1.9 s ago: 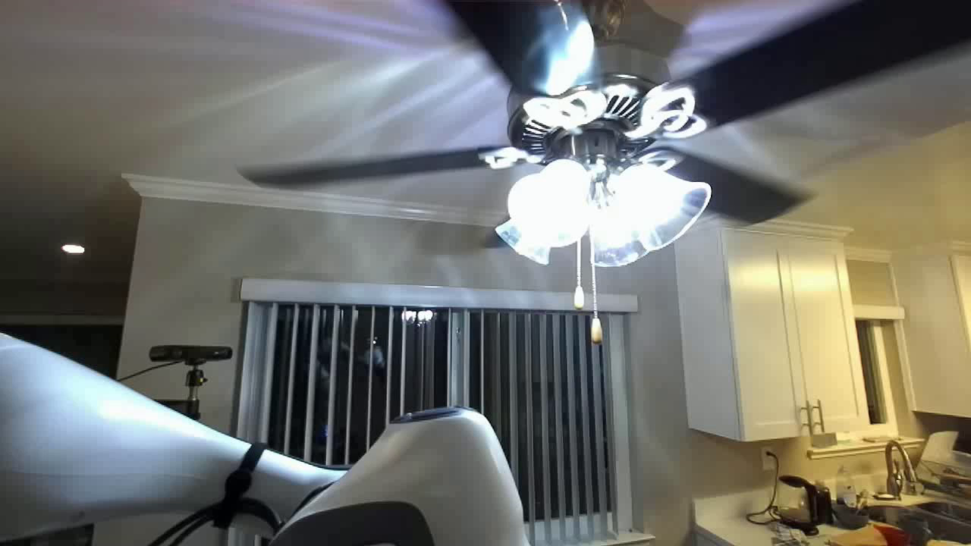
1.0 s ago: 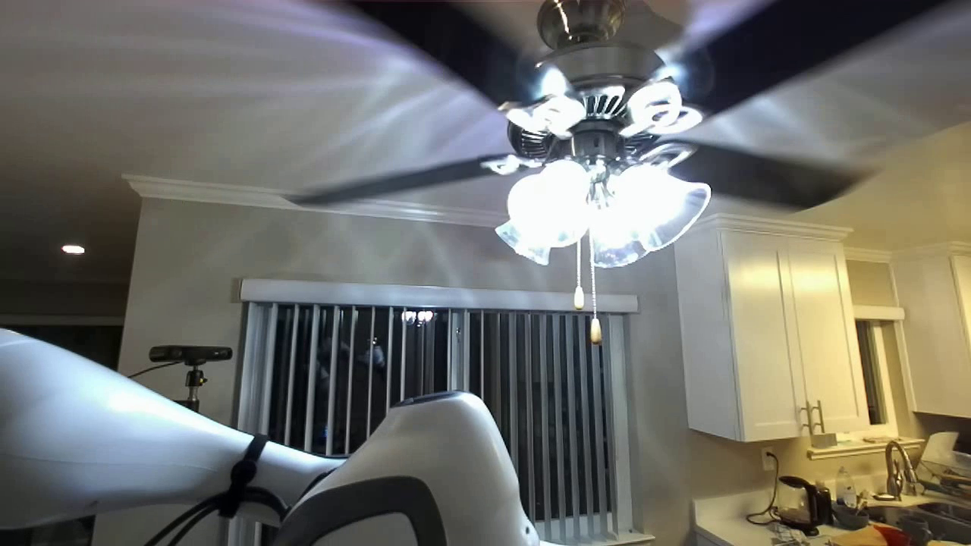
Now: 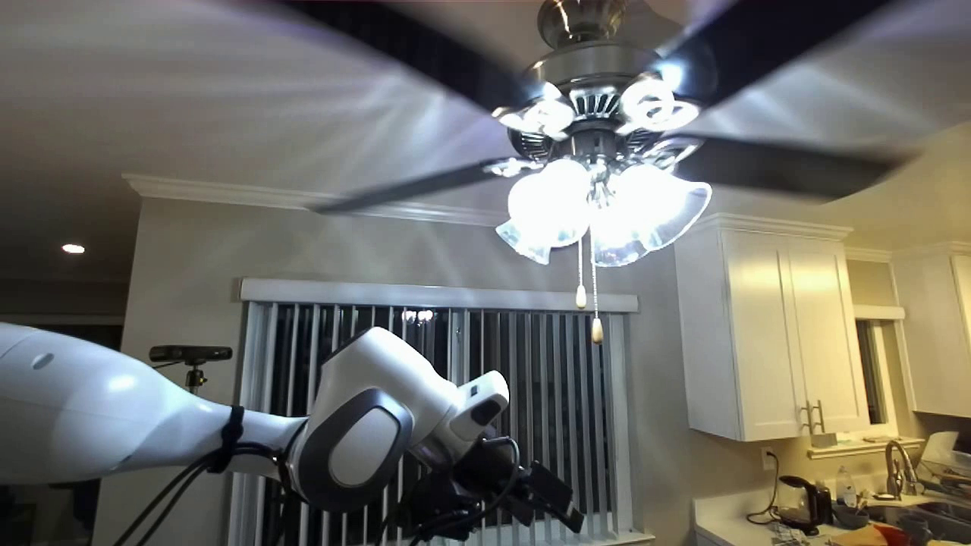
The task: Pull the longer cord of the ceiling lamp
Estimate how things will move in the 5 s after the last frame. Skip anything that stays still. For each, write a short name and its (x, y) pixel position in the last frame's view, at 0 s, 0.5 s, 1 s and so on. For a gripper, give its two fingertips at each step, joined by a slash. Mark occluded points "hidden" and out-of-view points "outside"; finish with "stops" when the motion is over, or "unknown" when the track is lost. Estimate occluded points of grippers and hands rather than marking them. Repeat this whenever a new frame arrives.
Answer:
robot gripper: (580, 526)/(531, 522) (582, 466)/(538, 464) (588, 414)/(546, 416) (597, 376)/(558, 381) (600, 349)/(563, 357) (598, 335)/(564, 342) (599, 333)/(562, 341) (596, 328)/(559, 337) (589, 327)/(554, 336) (587, 326)/(553, 335) (600, 326)/(566, 336)

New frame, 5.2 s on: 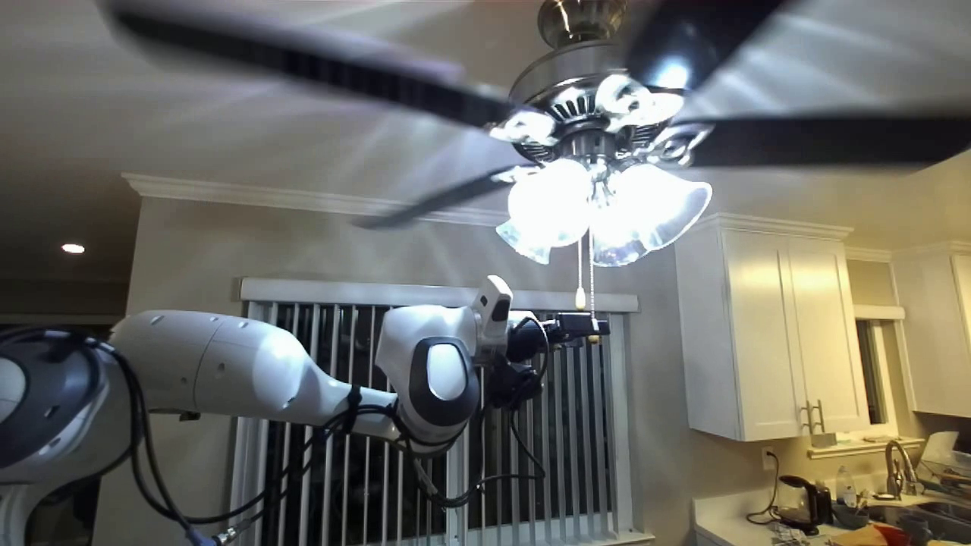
longer pull cord with wooden knob: (593, 296) (596, 296) (595, 296) (595, 296) (597, 297) (603, 302) (607, 306) (608, 275) (576, 275) (613, 287) (572, 293)
robot gripper: (608, 326)/(575, 337) (607, 320)/(577, 332) (609, 323)/(588, 331) (608, 326)/(599, 329) (611, 330)/(606, 331) (620, 335)/(614, 336) (630, 349)/(624, 350) (644, 372)/(611, 376) (652, 412)/(613, 416) (642, 443)/(603, 446) (642, 444)/(598, 447)

